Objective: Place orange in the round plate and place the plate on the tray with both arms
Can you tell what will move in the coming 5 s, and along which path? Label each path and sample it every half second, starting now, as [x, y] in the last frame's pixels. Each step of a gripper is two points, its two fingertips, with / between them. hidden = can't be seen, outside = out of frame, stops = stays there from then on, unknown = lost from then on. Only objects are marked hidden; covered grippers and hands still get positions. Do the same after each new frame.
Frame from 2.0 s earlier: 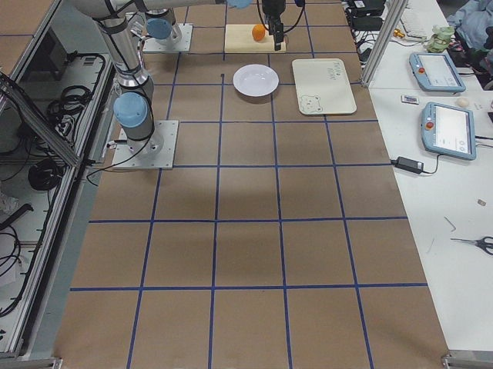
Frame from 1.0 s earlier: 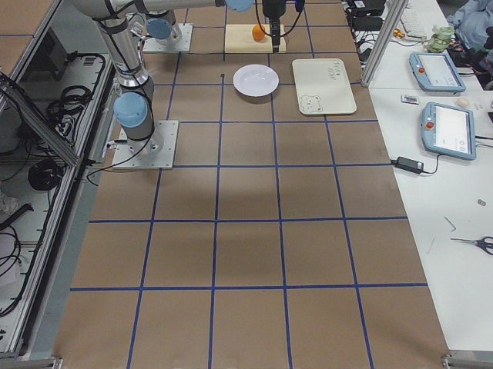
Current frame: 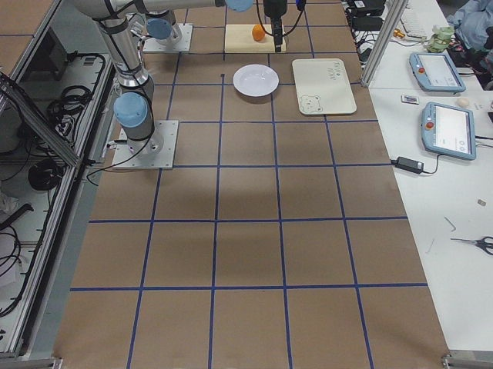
orange: [259, 32] [259, 32] [259, 32] [259, 32] [259, 32] [259, 32] [259, 32] [262, 32] [265, 31] [269, 30] [267, 43]
robot's left gripper: outside outside outside outside/[265, 3] [259, 9]/[262, 18] [259, 18]/[263, 27] [259, 24]/[264, 32] [258, 26]/[263, 34] [255, 30]/[260, 37] [263, 26]/[269, 32] [268, 39]/[275, 45]

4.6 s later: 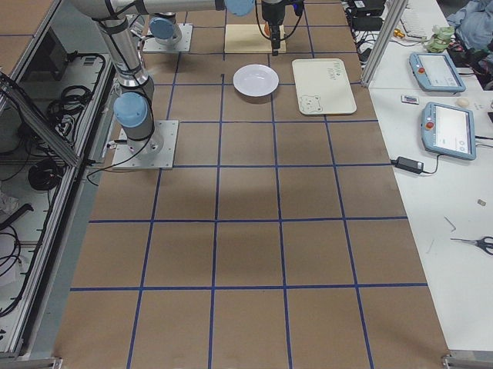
orange: [270, 29] [266, 48] [261, 66] [257, 80] [258, 84] [260, 84] [260, 84] hidden hidden hidden hidden
robot's left gripper: [266, 26]/[272, 32] [266, 46]/[273, 51] [258, 63]/[265, 69] [259, 62]/[267, 70] [264, 44]/[271, 54] [274, 13]/[280, 23] outside outside outside stops
robot's right gripper: [273, 40]/[276, 55] [273, 41]/[275, 56] [273, 41]/[276, 56] [273, 41]/[276, 55] [275, 41]/[278, 56] [287, 56]/[290, 73] [278, 76]/[280, 92] [266, 88]/[266, 105] [259, 91]/[258, 108] [257, 87]/[255, 103] [255, 86]/[253, 102]

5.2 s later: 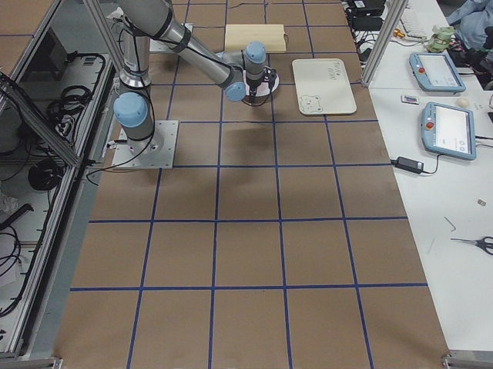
white round plate: [256, 80] [256, 80] [256, 80] [256, 80] [257, 80] [257, 80] [271, 75] [288, 68] [310, 73] [320, 78] [320, 81]
robot's right gripper: [254, 86]/[252, 102] [255, 83]/[252, 99] [254, 81]/[251, 98] [256, 85]/[253, 101] [255, 87]/[252, 99] [254, 92]/[254, 94] [262, 88]/[261, 90] [285, 79]/[285, 80] [315, 85]/[315, 87] [319, 88]/[318, 92] [329, 76]/[326, 93]

